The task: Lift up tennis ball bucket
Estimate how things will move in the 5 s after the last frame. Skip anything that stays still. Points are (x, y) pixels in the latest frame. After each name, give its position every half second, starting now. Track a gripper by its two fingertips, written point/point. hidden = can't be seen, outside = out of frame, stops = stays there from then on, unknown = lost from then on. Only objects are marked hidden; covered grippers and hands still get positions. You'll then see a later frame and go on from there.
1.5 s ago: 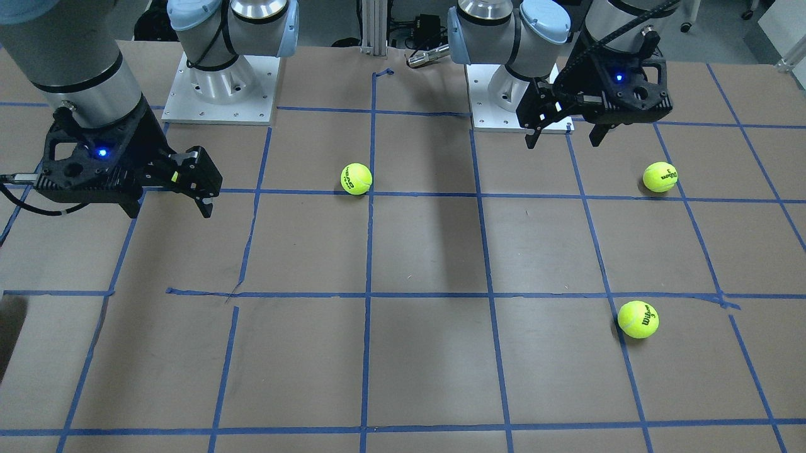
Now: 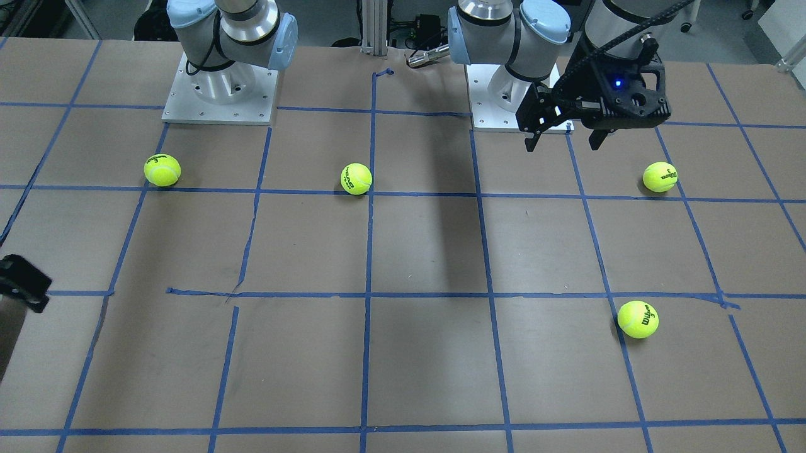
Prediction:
clear tennis ball can with white label: hidden hidden hidden hidden hidden hidden hidden hidden (118, 349) (209, 346) (299, 342)
robot's left gripper: (589, 146)/(531, 148) (590, 145)/(531, 147) (590, 144)/(532, 147) (591, 143)/(532, 145) (592, 142)/(534, 145) (594, 141)/(535, 144) (596, 139)/(537, 143) (603, 138)/(544, 143) (634, 147)/(577, 154) (650, 149)/(594, 158) (653, 150)/(598, 159)
robot's right gripper: (41, 309)/outside outside outside outside outside outside outside (25, 402)/outside (191, 384)/(144, 426) (314, 360)/(290, 408) (414, 311)/(411, 352)

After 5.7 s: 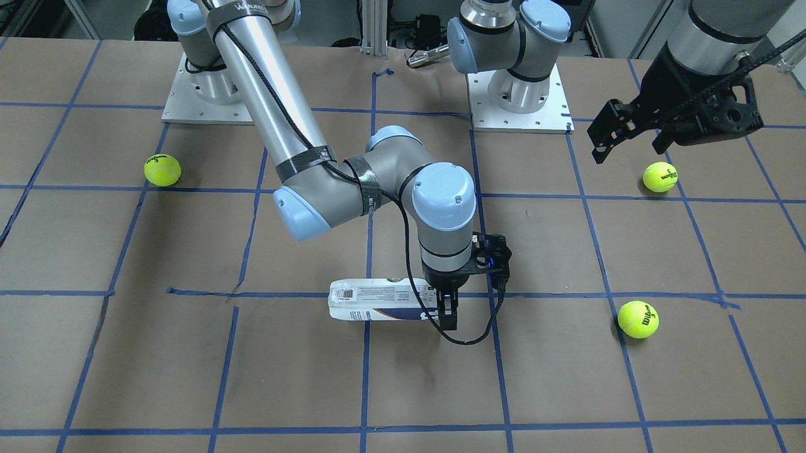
clear tennis ball can with white label: (390, 299) (395, 306) (399, 312) (402, 315) (402, 315) (402, 315) (402, 315) (402, 315) (402, 315) (404, 317) (420, 333)
robot's left gripper: (653, 150)/(598, 159) (654, 150)/(599, 160) (652, 153)/(597, 162) (646, 159)/(593, 167) (605, 210)/(557, 214) (543, 262)/(504, 258) (495, 292)/(459, 284) (471, 302)/(439, 293) (458, 302)/(427, 291) (446, 301)/(418, 291) (435, 308)/(428, 307)
robot's right gripper: (448, 285)/(449, 321) (453, 288)/(457, 327) (457, 286)/(459, 328) (393, 266)/(376, 317) (230, 195)/(180, 244) (171, 148)/(102, 176) (190, 162)/(115, 173) (194, 163)/(120, 168) (187, 161)/(115, 157) (192, 162)/(123, 156) (194, 163)/(126, 157)

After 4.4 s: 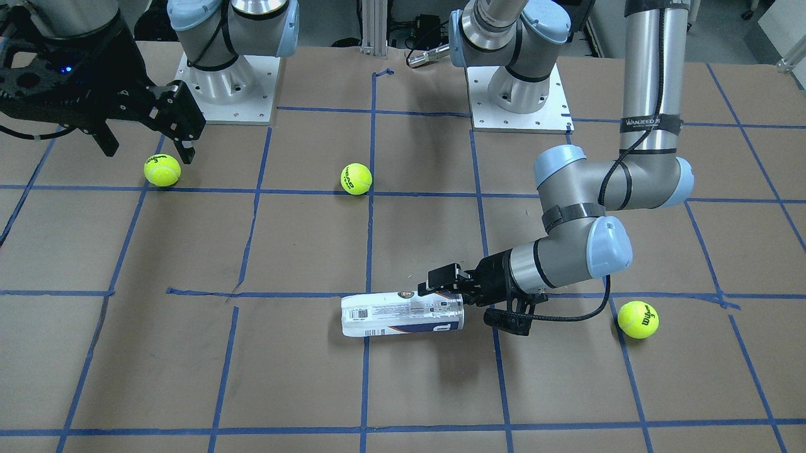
clear tennis ball can with white label: (402, 315) (418, 331) (434, 347) (446, 351) (454, 344) (462, 337) (459, 340) stops
robot's left gripper: (447, 301)/(418, 290) (434, 305)/(426, 304) (440, 324)/(437, 324) (453, 331)/(450, 331) (467, 308)/(464, 307) (456, 313)/(453, 312) (448, 319)/(445, 318) (446, 319)/(429, 311) (462, 310)/(409, 289) (485, 265)/(423, 252) (567, 220)/(503, 216)

